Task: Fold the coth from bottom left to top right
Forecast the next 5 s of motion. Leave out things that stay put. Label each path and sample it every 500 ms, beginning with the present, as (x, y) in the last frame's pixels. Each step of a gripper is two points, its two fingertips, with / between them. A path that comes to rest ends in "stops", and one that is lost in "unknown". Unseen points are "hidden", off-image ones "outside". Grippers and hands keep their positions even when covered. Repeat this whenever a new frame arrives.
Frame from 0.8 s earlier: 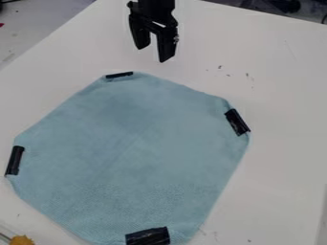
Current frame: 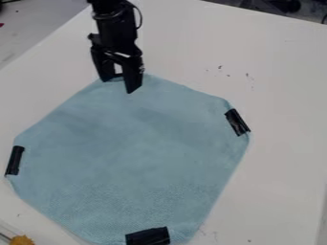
light blue cloth: (128, 157) (128, 157) (128, 157) (128, 157) (128, 157) (127, 155) (143, 151) (155, 147) (157, 146) stops
black robot gripper: (106, 81)/(130, 93) (33, 125)/(66, 134) (2, 145)/(39, 151) (1, 157)/(33, 162) (6, 160)/(21, 162) (11, 150)/(19, 152) (51, 117)/(58, 119) (98, 108)/(105, 110) (121, 117)/(128, 118) (132, 119)/(141, 119) (143, 116)/(170, 121)

